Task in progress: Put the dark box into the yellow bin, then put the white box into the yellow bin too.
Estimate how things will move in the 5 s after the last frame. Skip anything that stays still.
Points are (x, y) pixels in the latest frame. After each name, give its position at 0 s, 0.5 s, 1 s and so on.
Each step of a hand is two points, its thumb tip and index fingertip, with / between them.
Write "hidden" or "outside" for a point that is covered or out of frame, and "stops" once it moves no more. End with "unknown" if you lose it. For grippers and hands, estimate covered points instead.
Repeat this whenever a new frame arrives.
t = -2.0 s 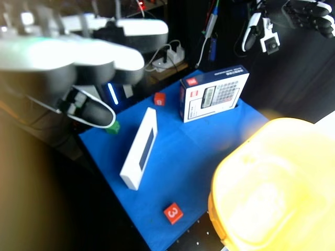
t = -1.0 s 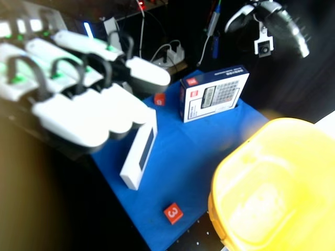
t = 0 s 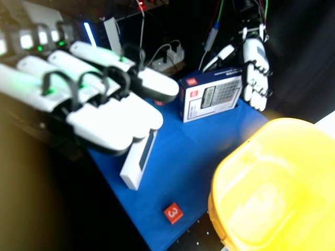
dark blue and white calculator box: (213, 94) (208, 96) (211, 95) (229, 90) (252, 83) (281, 83) (311, 85) (302, 111) (294, 130) (286, 188) (275, 200)
left robot hand: (113, 131)/(176, 90) (112, 132)/(174, 95) (113, 131)/(176, 95) (124, 128)/(186, 92) (141, 121)/(200, 89) (153, 114)/(210, 87) (163, 107)/(218, 85) (168, 96)/(224, 72) (171, 90)/(227, 65) (170, 83)/(228, 65) (148, 98)/(204, 82)
right robot hand: (204, 71)/(247, 100) (207, 75)/(228, 105) (218, 74)/(220, 97) (235, 67)/(241, 90) (259, 57)/(270, 81) (283, 48)/(302, 73) (308, 39)/(334, 65) (299, 75)/(333, 91) (291, 101)/(334, 112) (285, 108)/(334, 111) (276, 93)/(334, 91)

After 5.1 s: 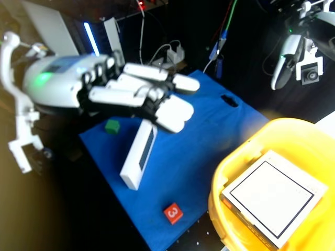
white box with dark rectangle: (139, 149) (139, 149) (139, 149) (139, 149) (139, 150) (136, 154) (143, 153) (154, 152) (162, 143) (171, 130) (183, 123)
left robot hand: (142, 102)/(198, 86) (128, 112)/(178, 100) (133, 125)/(181, 122) (133, 133)/(181, 136) (133, 137)/(174, 147) (133, 139)/(156, 142) (139, 139)/(163, 145) (150, 137)/(177, 142) (159, 125)/(190, 129) (168, 111)/(206, 112) (181, 103)/(223, 101)
right robot hand: (274, 89)/(334, 86) (275, 93)/(334, 92) (270, 94)/(334, 97) (263, 96)/(334, 106) (264, 95)/(334, 106) (262, 96)/(334, 106) (260, 98)/(331, 111) (264, 96)/(334, 106) (266, 94)/(334, 105) (270, 90)/(334, 101) (264, 88)/(334, 101)

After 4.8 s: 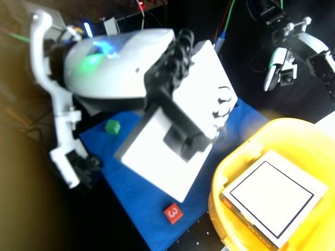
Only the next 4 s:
white box with dark rectangle: (177, 123) (191, 123) (206, 130) (220, 141) (234, 153) (247, 165) (253, 178) (259, 191) (263, 199)
left robot hand: (175, 104)/(216, 101) (188, 102)/(234, 101) (203, 109)/(248, 110) (214, 118)/(265, 117) (222, 129)/(284, 121) (230, 139)/(304, 125) (233, 144)/(316, 116) (236, 149)/(328, 107) (238, 152)/(334, 102)
right robot hand: (266, 90)/(334, 102) (261, 84)/(334, 99) (248, 71)/(311, 92) (236, 61)/(295, 74) (223, 54)/(285, 49) (210, 47)/(274, 24) (211, 47)/(278, 27) (211, 47)/(282, 29) (211, 47)/(284, 31)

